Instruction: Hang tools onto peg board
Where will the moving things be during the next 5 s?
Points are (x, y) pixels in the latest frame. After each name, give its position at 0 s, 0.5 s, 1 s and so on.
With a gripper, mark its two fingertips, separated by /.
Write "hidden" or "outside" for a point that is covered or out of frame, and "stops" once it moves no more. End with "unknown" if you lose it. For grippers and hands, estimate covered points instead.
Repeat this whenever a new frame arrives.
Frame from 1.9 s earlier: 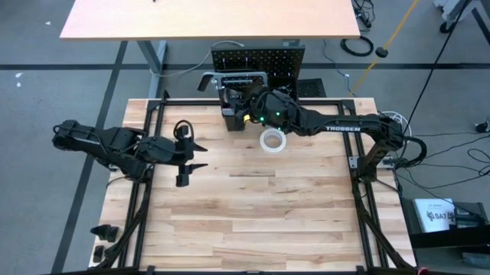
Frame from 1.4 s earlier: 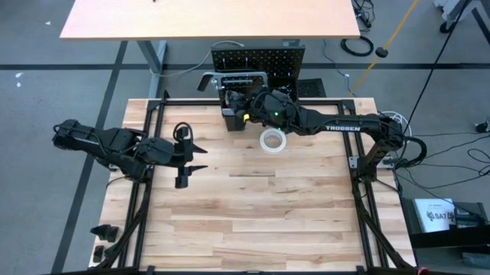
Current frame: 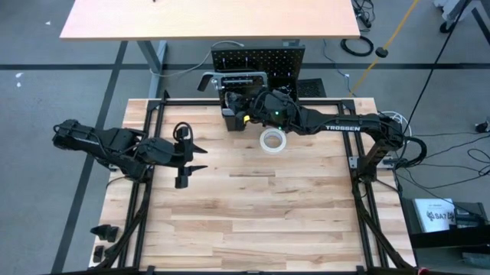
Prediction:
robot's right gripper: (230, 103)/(230, 103) (230, 96)/(231, 96) (227, 101)/(227, 101) (227, 102)/(229, 101) (227, 107)/(232, 104) (227, 111)/(232, 108) (230, 115)/(234, 111) (255, 132)/(255, 132) (265, 126)/(265, 126) (268, 117)/(268, 117) (260, 115)/(260, 115)

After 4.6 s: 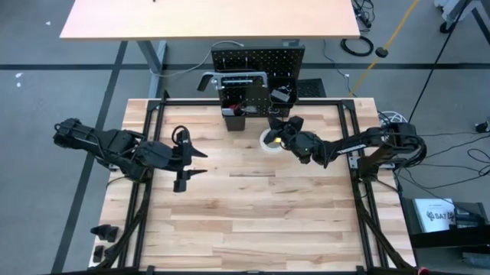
white tape roll: (273, 141) (273, 141) (273, 141) (273, 141) (273, 141) (273, 141) (273, 141) (273, 142) (272, 144) (280, 135) (284, 132)
robot's right gripper: (268, 117)/(268, 117) (258, 115)/(258, 115) (249, 115)/(249, 115) (248, 134)/(248, 134) (284, 141)/(285, 141) (283, 137)/(292, 135) (277, 141)/(287, 139) (279, 139)/(285, 137) (280, 138)/(283, 137) (288, 130)/(291, 129) (294, 127)/(297, 127)

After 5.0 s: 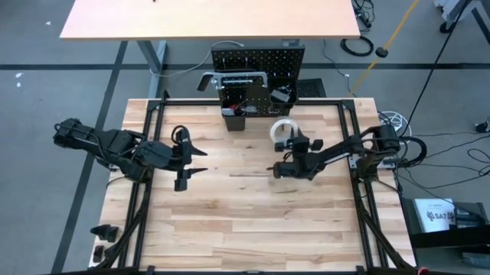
white tape roll: (284, 132) (278, 149) (279, 154) (279, 154) (281, 152) (280, 153) (278, 154) (276, 153) stops
robot's left gripper: (208, 155)/(208, 168) (235, 174)/(235, 187) (251, 160)/(254, 168) (262, 156)/(266, 164) (264, 152)/(268, 159) (263, 154)/(268, 161) (266, 155)/(269, 162) (266, 154)/(269, 160) (265, 153)/(267, 160) (264, 147)/(266, 155) (266, 148)/(266, 156)
robot's right gripper: (294, 127)/(297, 127) (287, 146)/(291, 144) (288, 147)/(292, 145) (288, 147)/(292, 145) (288, 147)/(292, 145) (288, 147)/(291, 146) (285, 148)/(289, 146) (283, 150)/(289, 146) (277, 166)/(286, 154) (280, 169)/(287, 156) (285, 163)/(294, 152)

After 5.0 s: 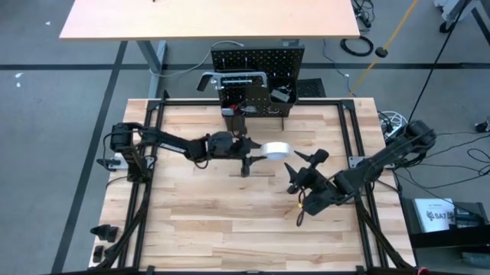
white tape roll: (276, 150) (275, 146) (273, 148) (274, 146) (277, 143) (279, 134) (276, 123) (272, 119) (271, 116) (271, 113) (272, 112)
robot's left gripper: (266, 148)/(266, 156) (265, 147)/(266, 155) (263, 148)/(264, 156) (263, 147)/(264, 155) (258, 136)/(263, 151) (251, 154)/(257, 171) (240, 158)/(248, 174) stops
robot's right gripper: (285, 163)/(294, 152) (274, 155)/(279, 147) (274, 148)/(276, 144) (275, 145)/(276, 143) (277, 142)/(278, 140) (281, 133)/(282, 130) (277, 119)/(279, 117) (273, 116)/(275, 114) (276, 111)/(277, 109) (276, 108)/(278, 106) (277, 108)/(279, 105)

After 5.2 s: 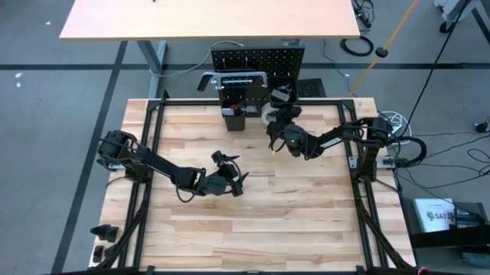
white tape roll: (273, 113) (273, 113) (272, 114) (272, 115) (272, 115) (272, 114) (272, 114) (273, 115) (270, 124) (267, 133) (265, 142)
robot's right gripper: (277, 109)/(279, 106) (277, 109)/(279, 106) (278, 111)/(280, 107) (277, 112)/(279, 109) (277, 113)/(279, 110) (277, 116)/(278, 112) (275, 117)/(276, 114) (275, 117)/(277, 113) (276, 111)/(277, 110) (279, 108)/(279, 108) (277, 124)/(277, 124)

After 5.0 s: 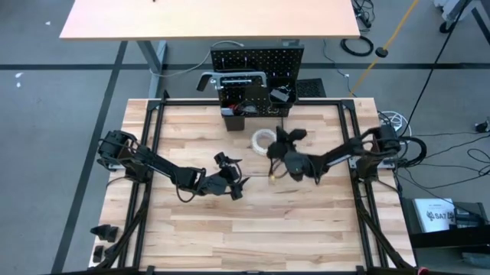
white tape roll: (265, 142) (266, 147) (266, 149) (266, 149) (266, 149) (266, 150) (268, 139) (272, 123) (275, 121) (273, 116) (273, 114)
robot's left gripper: (242, 160)/(249, 176) (253, 170)/(253, 188) (260, 142)/(265, 158) (264, 155)/(263, 169) (262, 154)/(260, 168) (261, 159)/(260, 165) (269, 156)/(268, 159) (271, 132)/(270, 134) (274, 128)/(273, 130) (274, 123)/(273, 125) (272, 121)/(272, 124)
robot's right gripper: (277, 124)/(277, 124) (289, 154)/(289, 154) (308, 173)/(308, 173) (307, 176)/(307, 176) (308, 173)/(308, 173) (306, 177)/(306, 177) stops

